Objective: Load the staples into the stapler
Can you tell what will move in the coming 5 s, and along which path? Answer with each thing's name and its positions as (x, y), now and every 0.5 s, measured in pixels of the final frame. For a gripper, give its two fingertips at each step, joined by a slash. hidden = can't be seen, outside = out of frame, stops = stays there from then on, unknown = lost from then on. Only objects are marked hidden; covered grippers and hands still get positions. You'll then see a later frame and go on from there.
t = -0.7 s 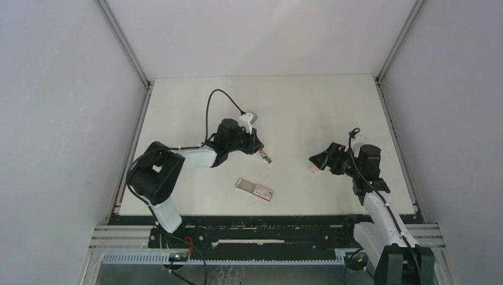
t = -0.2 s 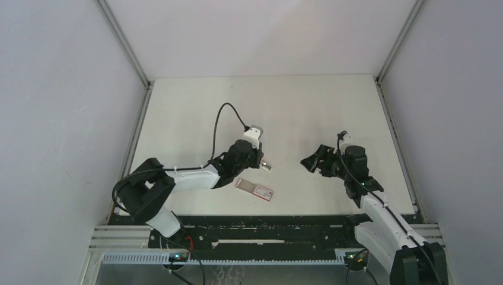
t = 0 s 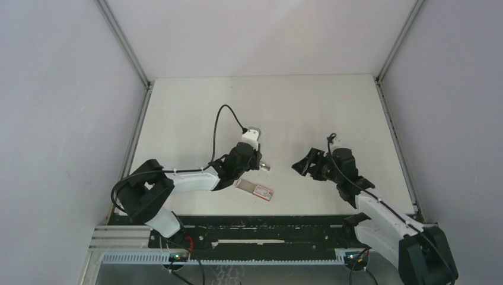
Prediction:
small pink stapler: (263, 165) (265, 168) (267, 171) (270, 173) hidden (271, 173) (272, 173) (272, 173) (274, 172) (279, 171) (284, 172)
robot's left gripper: (258, 154)/(261, 155) (257, 159)/(261, 160) (261, 162)/(264, 163) (265, 166)/(272, 168) (263, 163)/(276, 168) (264, 161)/(272, 171) (270, 170)/(273, 174) (266, 171)/(272, 179) (269, 175)/(270, 177) (278, 172)/(281, 175) (281, 176)/(284, 179)
robot's right gripper: (293, 166)/(306, 169) (272, 170)/(281, 173) (267, 168)/(272, 170) (267, 169)/(272, 171) (272, 168)/(279, 169) (290, 159)/(301, 160) (295, 161)/(307, 162) (296, 163)/(307, 164) (292, 163)/(306, 167) (282, 166)/(294, 173) (280, 163)/(290, 171)

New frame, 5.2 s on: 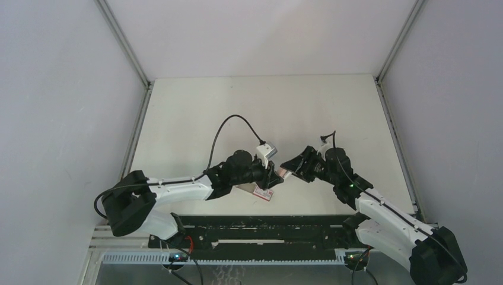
robot's left gripper: (280, 176)/(283, 180) (279, 177)/(282, 180) (276, 177)/(279, 180) (276, 178)/(279, 181) (274, 178)/(277, 181) (276, 176)/(279, 179) (274, 175)/(277, 178) (283, 166)/(287, 169) (284, 171)/(289, 175) (280, 163)/(293, 171) (218, 121)/(234, 121)
robot's right gripper: (281, 166)/(287, 170) (282, 168)/(285, 170) (277, 172)/(280, 174) (269, 170)/(281, 176) (274, 172)/(277, 173) (268, 168)/(280, 173) (280, 163)/(294, 169) (304, 160)/(322, 167) (309, 163)/(328, 170) (308, 163)/(327, 168) (322, 142)/(342, 148)

